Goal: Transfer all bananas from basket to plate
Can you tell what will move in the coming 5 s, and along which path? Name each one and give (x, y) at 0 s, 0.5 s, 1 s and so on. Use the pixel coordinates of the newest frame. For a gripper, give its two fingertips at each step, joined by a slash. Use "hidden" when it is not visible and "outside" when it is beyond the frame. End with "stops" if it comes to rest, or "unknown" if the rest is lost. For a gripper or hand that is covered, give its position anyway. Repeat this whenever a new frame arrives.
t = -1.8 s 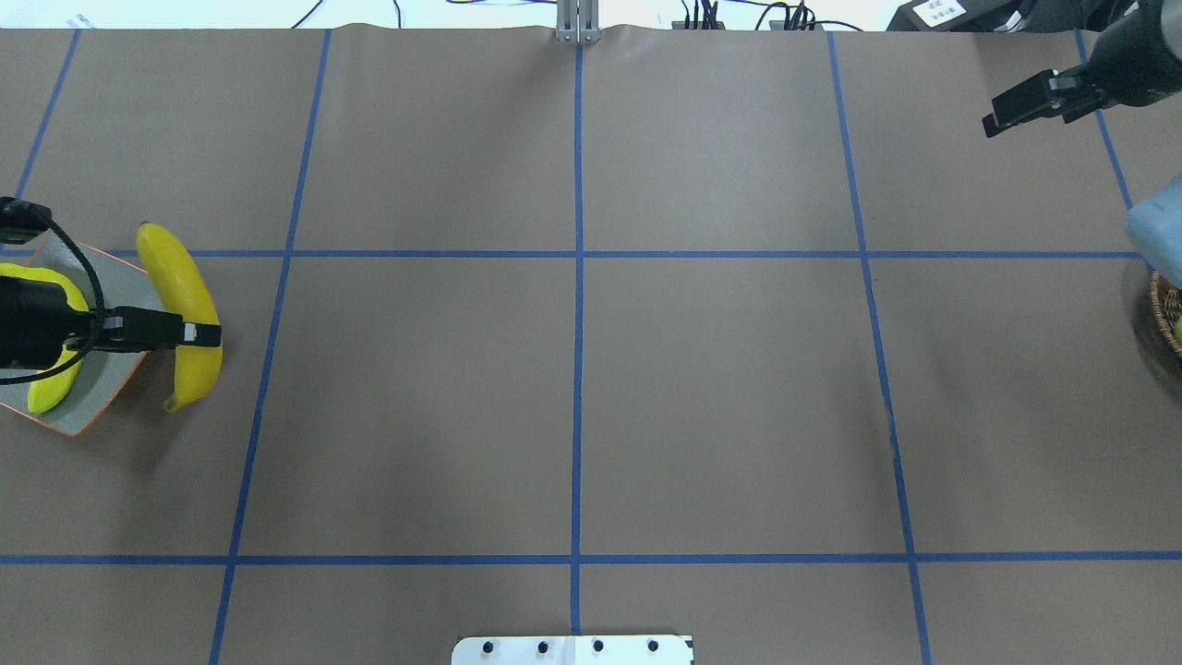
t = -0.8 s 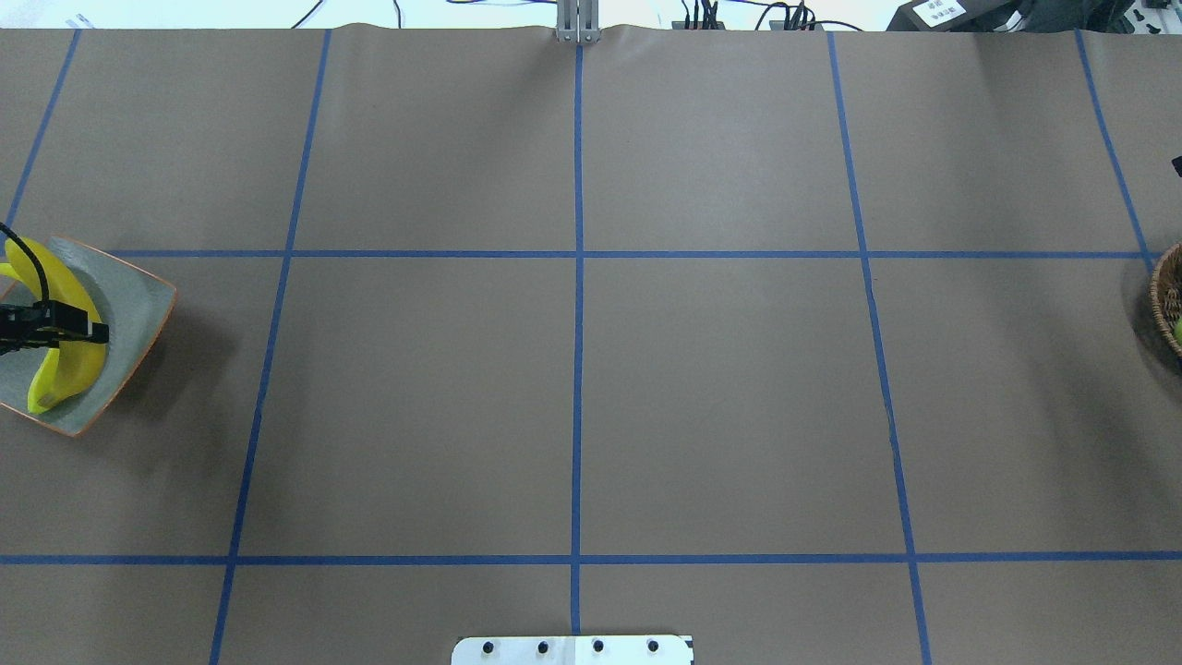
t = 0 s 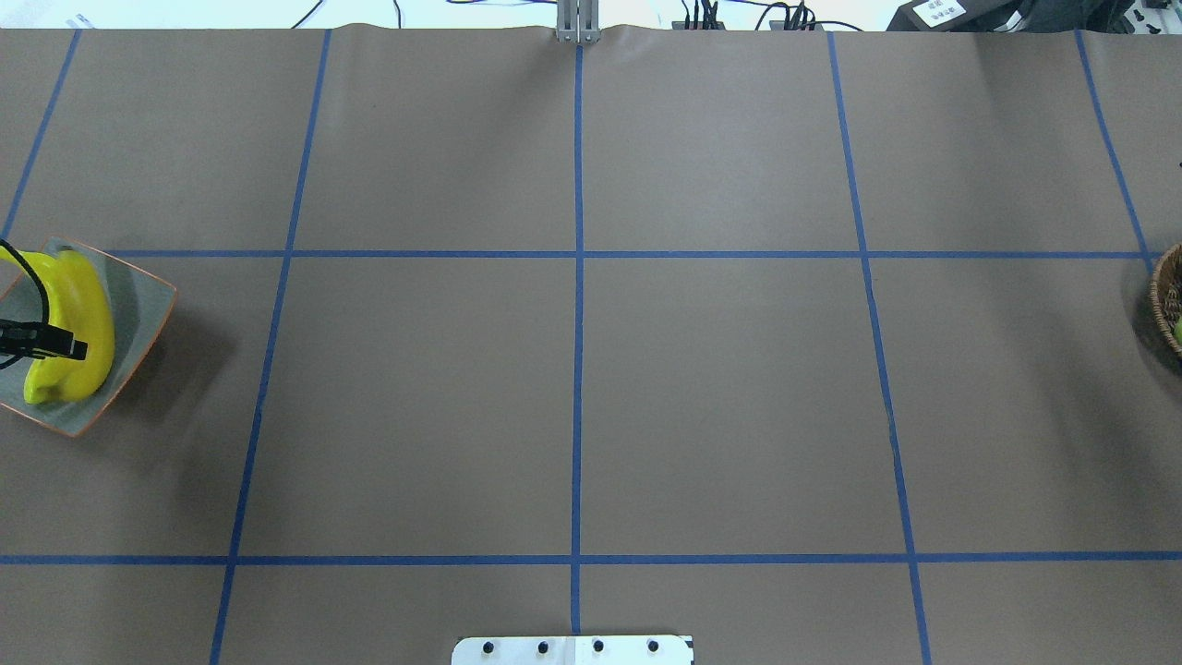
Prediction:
robot's left gripper: (51, 348)/(85, 349) (28, 336)/(91, 343) (2, 305)/(59, 308) outside/(46, 298) stops

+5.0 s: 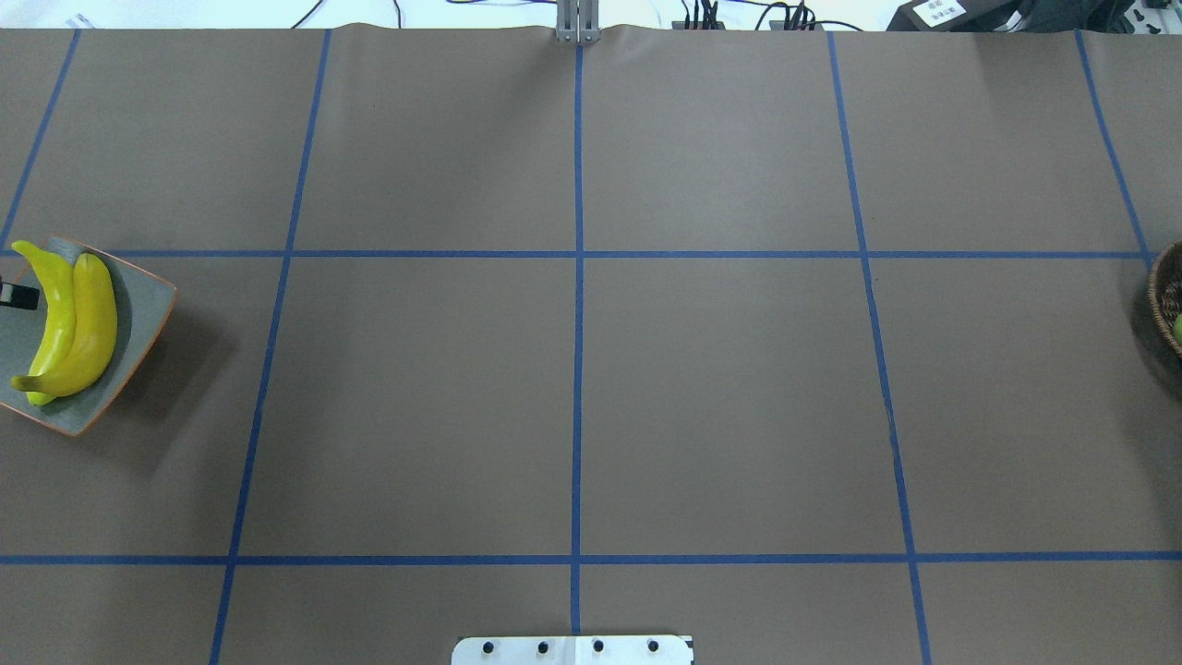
yellow banana: hidden hidden hidden hidden (1073, 89) (866, 106) (695, 145) (589, 219) (507, 249) (489, 241) (484, 236)
robot's left gripper: outside/(38, 299) outside/(38, 300) outside/(39, 300) (0, 281)/(53, 284) (77, 211)/(119, 205) (219, 161)/(257, 137) (346, 164)/(389, 134) (386, 146)/(431, 107) (435, 160)/(483, 120) (448, 179)/(496, 141) (460, 195)/(509, 159)
robot's right gripper: outside outside outside outside (1058, 115)/(1090, 105) (834, 120)/(866, 113) (680, 183)/(711, 174) (576, 264)/(609, 252) (496, 298)/(532, 284) (478, 294)/(515, 280) (466, 284)/(504, 270)

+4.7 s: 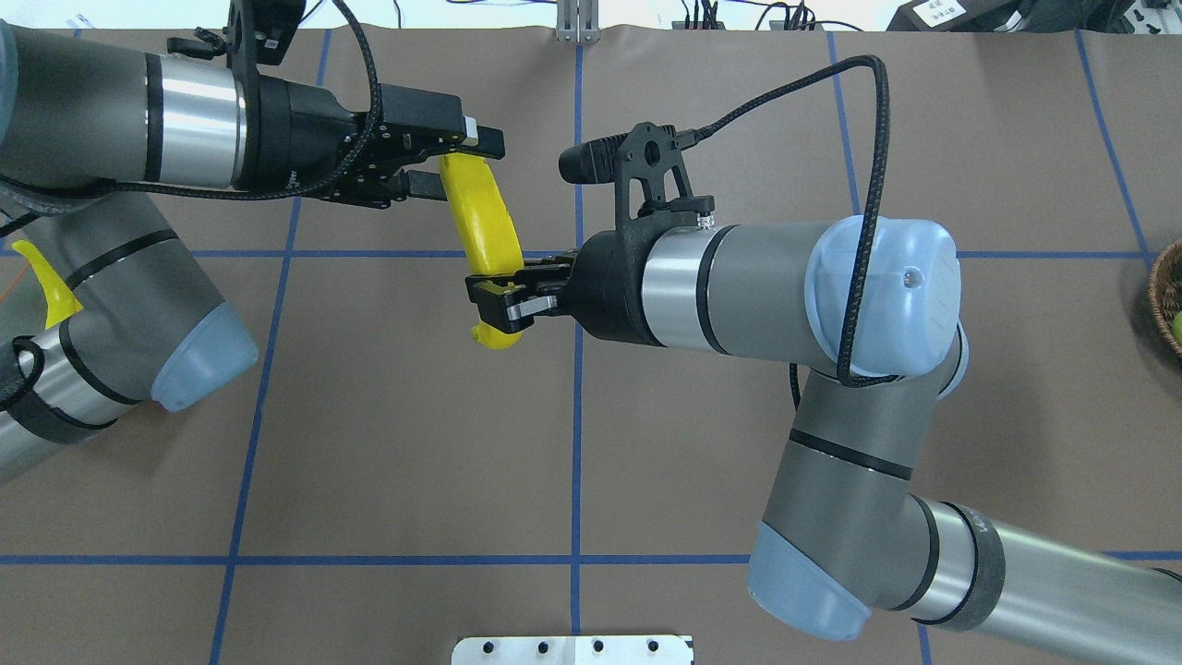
yellow banana: (486, 238) (482, 235) (480, 233) (482, 236) (460, 254) (435, 272) (337, 286) (239, 300) (156, 312) (106, 319) (84, 321)
robot's left gripper: (452, 186)/(501, 148) (468, 200)/(514, 166) (492, 198)/(512, 185) (491, 202)/(511, 188) (482, 207)/(502, 193) (443, 234)/(463, 221) (337, 240)/(354, 226) (235, 255)/(252, 240) (157, 265)/(178, 250) (83, 270)/(112, 259) (35, 269)/(69, 262)
robot's right gripper: (472, 289)/(509, 275) (465, 284)/(504, 270) (465, 284)/(503, 270) (461, 281)/(507, 270) (458, 274)/(542, 259) (539, 219)/(616, 210) (649, 135)/(724, 136) (790, 92)/(863, 83) (940, 103)/(1009, 79) (1053, 120)/(1117, 86) (1072, 122)/(1134, 87)

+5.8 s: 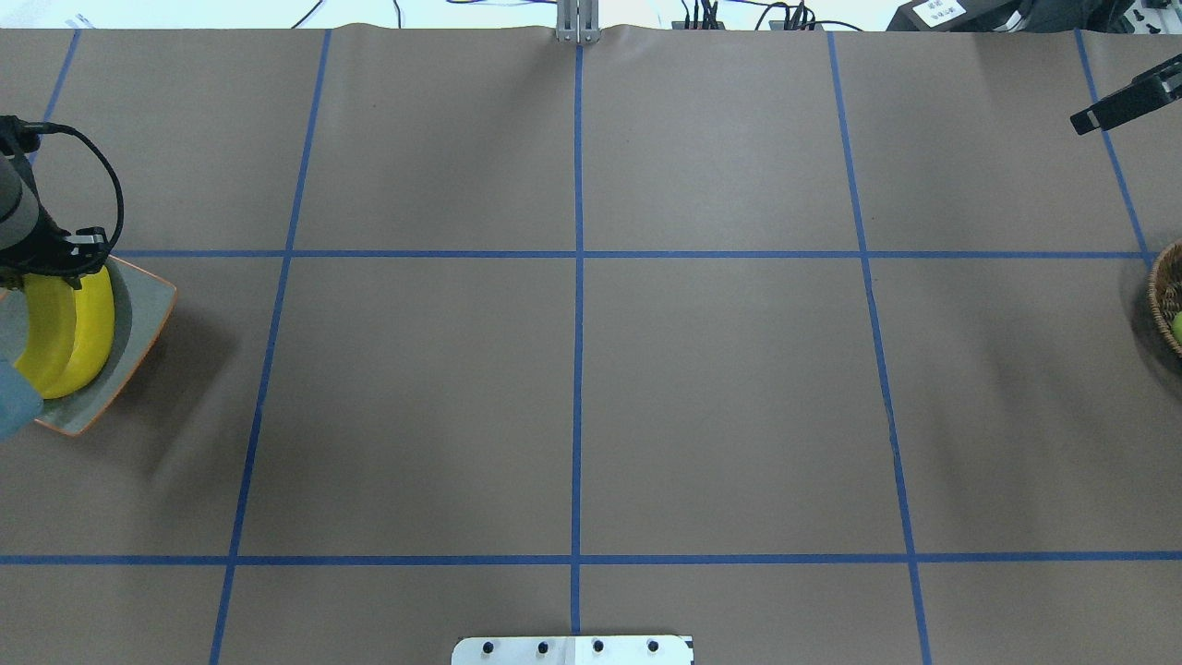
yellow banana: (48, 325) (68, 323) (88, 322) (106, 321) stops
robot's left gripper: (37, 287)/(75, 280) (74, 279)/(110, 274) (84, 275)/(119, 271) (67, 278)/(114, 274) (33, 261)/(122, 259) (56, 230)/(151, 228) (91, 233)/(187, 230) stops
robot's right gripper: (1075, 126)/(1137, 91) (1076, 127)/(1138, 91) (1076, 126)/(1138, 90) (1077, 126)/(1139, 90) (1081, 125)/(1144, 89) (1119, 147)/(1180, 108) outside outside outside outside outside

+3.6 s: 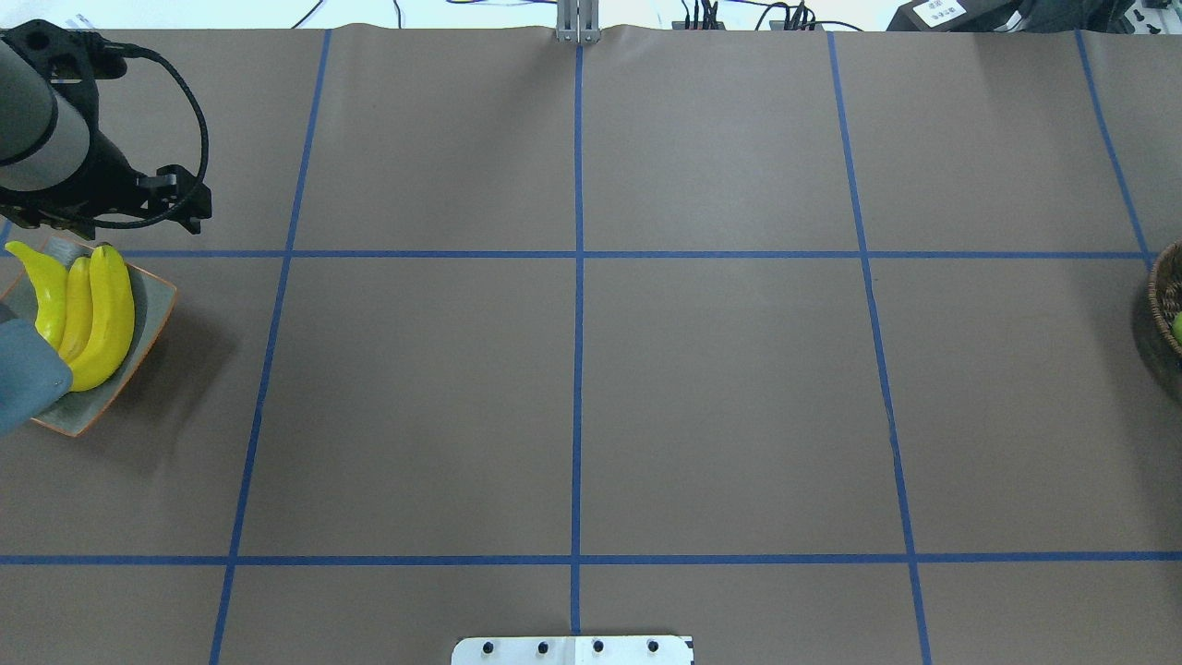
yellow banana: hidden hidden hidden hidden hidden hidden hidden hidden hidden (1167, 63) (1010, 86)
robot's left gripper: (97, 229)/(194, 225) (96, 229)/(194, 224) (97, 228)/(194, 224) (98, 228)/(194, 225) (98, 228)/(194, 225) (98, 228)/(195, 224) (98, 228)/(195, 224) (99, 228)/(196, 224) (106, 229)/(202, 225) (133, 216)/(227, 213) (185, 192)/(272, 186)
robot's right gripper: outside outside outside outside outside outside outside outside outside (1177, 77)/outside (998, 69)/(1033, 65)

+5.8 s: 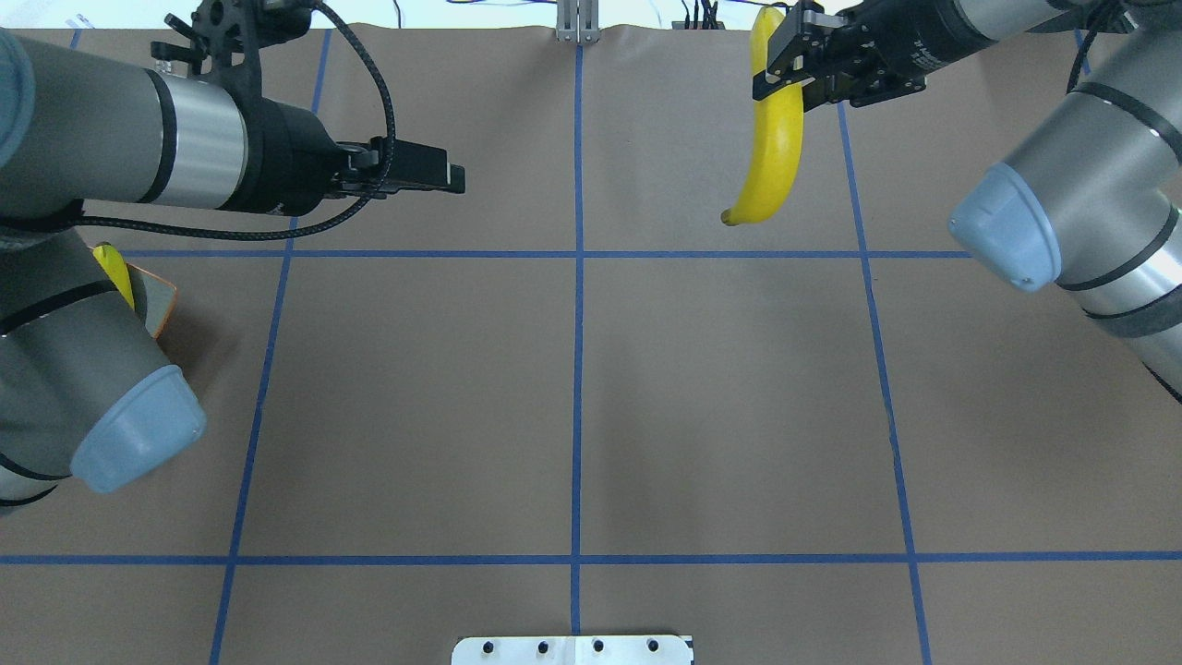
yellow banana: (772, 122) (694, 149) (630, 189) (599, 218) (581, 245) (573, 254) (568, 250) (562, 246) (560, 246) (514, 256) (452, 270)
robot's left gripper: (386, 186)/(457, 182) (484, 221)/(548, 225) (546, 260)/(611, 272) (557, 265)/(619, 279) (566, 265)/(623, 277) (586, 268)/(618, 275) (586, 268)/(616, 275) (583, 267)/(613, 273) (581, 267)/(611, 274) (568, 274)/(597, 280) (470, 287)/(498, 291)
robot's right gripper: (754, 95)/(788, 107) (672, 122)/(708, 132) (603, 166)/(641, 174) (572, 197)/(611, 204) (548, 222)/(589, 228) (542, 229)/(583, 233) (539, 223)/(592, 229) (545, 181)/(632, 195) (581, 110)/(668, 137) (667, 19)/(747, 51) outside/(920, 8)

